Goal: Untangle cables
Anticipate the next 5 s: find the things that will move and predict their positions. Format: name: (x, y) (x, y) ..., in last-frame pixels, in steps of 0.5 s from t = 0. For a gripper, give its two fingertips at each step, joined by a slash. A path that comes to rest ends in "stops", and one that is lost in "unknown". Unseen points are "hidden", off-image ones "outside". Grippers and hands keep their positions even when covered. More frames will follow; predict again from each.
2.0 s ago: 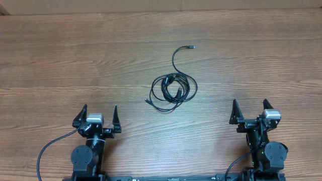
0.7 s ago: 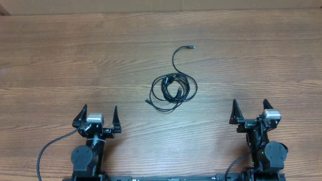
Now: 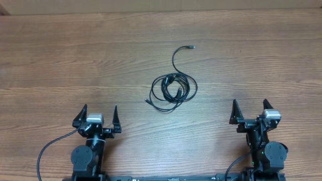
thin black USB cable: (175, 87) (175, 87) (175, 87) (175, 87) (175, 87) (175, 87) (175, 87) (175, 87) (178, 79) (178, 58) (177, 58)
medium black USB cable: (171, 94) (171, 94) (171, 94) (171, 94) (171, 94) (171, 94) (171, 94) (171, 94) (172, 89) (169, 71) (171, 78)
black cable with silver plugs: (178, 80) (178, 80) (178, 80) (178, 80) (178, 80) (178, 80) (178, 80) (179, 80) (184, 74) (182, 58) (184, 63)
robot's left gripper: (88, 106)/(115, 107) (88, 107)/(115, 107) (86, 102)/(114, 103) (89, 101)/(117, 98) (112, 72)/(135, 72) (144, 87)/(166, 90) (157, 96)/(174, 91) (163, 95)/(168, 93) (184, 47)/(184, 47) outside outside
robot's right gripper: (236, 100)/(263, 100) (236, 100)/(263, 100) (237, 95)/(264, 98) (232, 84)/(257, 89) (224, 79)/(246, 82) (223, 80)/(245, 82) (223, 80)/(245, 82) (223, 80)/(245, 82) (216, 75)/(236, 76) (193, 75)/(210, 71) (209, 74)/(209, 74)

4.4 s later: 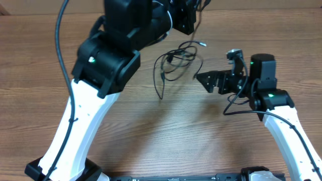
thin black USB cable: (178, 58) (177, 58) (176, 58) (183, 80) (187, 96) (187, 95) (184, 83) (177, 44) (176, 46) (147, 35) (144, 45)
medium black USB cable: (169, 69) (171, 77) (173, 84) (177, 99) (179, 107) (178, 107) (176, 101) (170, 82) (174, 89) (181, 91) (188, 92)
black cable with silver plugs: (182, 57) (183, 62) (185, 66) (187, 90) (189, 106) (188, 105) (186, 96) (179, 68) (180, 76) (198, 72) (213, 58)
robot's left gripper: outside outside (137, 25)/(137, 25) (147, 40)/(167, 41) (170, 68)/(188, 74) (190, 82)/(206, 90) (191, 70)/(191, 70) (188, 1)/(188, 2) outside outside (89, 2)/(89, 2)
robot's right gripper: (198, 76)/(215, 73) (207, 71)/(208, 71) (190, 50)/(191, 49) (195, 62)/(195, 62) (231, 79)/(250, 80) (256, 78)/(278, 87) (240, 74)/(259, 82) (203, 65)/(223, 64) (200, 68)/(201, 68) (238, 73)/(238, 73) (244, 58)/(244, 58)

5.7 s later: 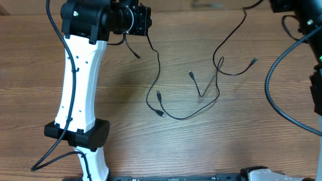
medium black USB cable: (199, 94) (207, 97) (210, 98) (210, 98) (210, 98) (210, 98) (210, 98) (210, 98) (213, 96) (216, 93) (219, 90)
black cable with silver plugs: (232, 35) (269, 71) (283, 95) (278, 104) (275, 106) (275, 106) (275, 106) (275, 104) (273, 96) (270, 87) (267, 77)
robot's left gripper: (150, 22)/(150, 22) (147, 27)/(147, 27) (149, 30)/(149, 30) (148, 31)/(149, 31) stops
robot's right gripper: outside outside outside (299, 64)/(321, 87) (264, 76)/(283, 94) (255, 77)/(265, 94) (256, 81)/(262, 94) (260, 86)/(260, 86) (274, 59)/(274, 59) outside (280, 47)/(294, 57)

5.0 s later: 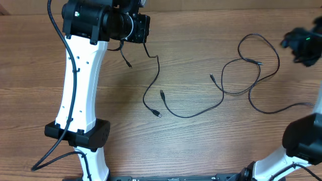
thin black USB cable: (148, 69) (148, 69) (148, 69) (151, 70) (155, 71) (157, 72) (157, 72) (157, 72) (157, 73) stops
medium black USB cable: (219, 90) (219, 90) (219, 90) (220, 90) (221, 88) (224, 84) (222, 85) (212, 85) (205, 81) stops
black cable with silver plugs: (267, 77) (267, 77) (267, 77) (278, 55) (287, 35) (282, 32) (267, 30) (252, 32) (286, 52) (302, 76) (307, 82)
robot's left gripper: (148, 32)/(148, 32) (148, 33)/(148, 33) (148, 33)/(148, 33) (153, 30)/(153, 30) (160, 39)/(160, 39) (162, 38)/(162, 38) (162, 39)/(163, 39) (162, 40)/(162, 40) (162, 41)/(162, 41) (161, 44)/(161, 44) (161, 44)/(161, 44)
robot's right gripper: (280, 47)/(294, 57) (263, 66)/(273, 74) (264, 77)/(265, 78) (267, 62)/(267, 62) outside outside outside outside outside outside outside

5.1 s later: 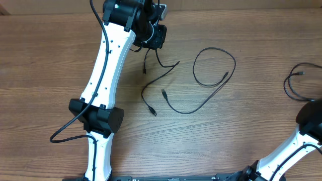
thin black USB cable: (156, 74) (156, 74) (162, 79) (173, 88) (173, 88) (181, 79) (187, 74) (187, 75) (187, 75) (199, 63) (255, 65)
medium black USB cable: (206, 81) (206, 81) (206, 81) (206, 81) (207, 79) (253, 62) (296, 68) (305, 80) stops
robot's left gripper: (161, 44)/(161, 44) (158, 38)/(158, 38) (149, 38)/(160, 39) (147, 41)/(158, 42) (147, 43)/(157, 44) (147, 43)/(157, 44) (147, 43)/(157, 44) (144, 45)/(155, 46) (141, 45)/(152, 46) stops
robot's right gripper: outside (270, 34)/(291, 47) (234, 68)/(257, 78) (209, 80)/(229, 91) (217, 83)/(217, 83) (273, 38)/(273, 38) outside (264, 32)/(286, 45) (208, 76)/(229, 75) (229, 66)/(229, 66) (321, 38)/outside

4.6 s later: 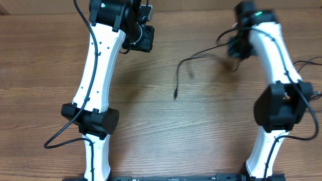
thin black USB cable: (202, 60) (268, 66) (283, 75) (275, 79) stops
robot's left gripper: (141, 46)/(152, 47) (141, 46)/(152, 47) (137, 43)/(150, 44) (109, 44)/(127, 39) (97, 78)/(118, 75) (87, 98)/(110, 93) (79, 124)/(108, 118) (79, 128)/(108, 121) stops
robot's right gripper: (241, 55)/(241, 55) outside (259, 20)/(280, 30) (218, 36)/(244, 39) (220, 73)/(248, 75) (232, 69)/(261, 71) (238, 95)/(269, 97) (238, 95)/(268, 98) (241, 97)/(272, 100) (246, 100)/(277, 99) (239, 96)/(268, 94)

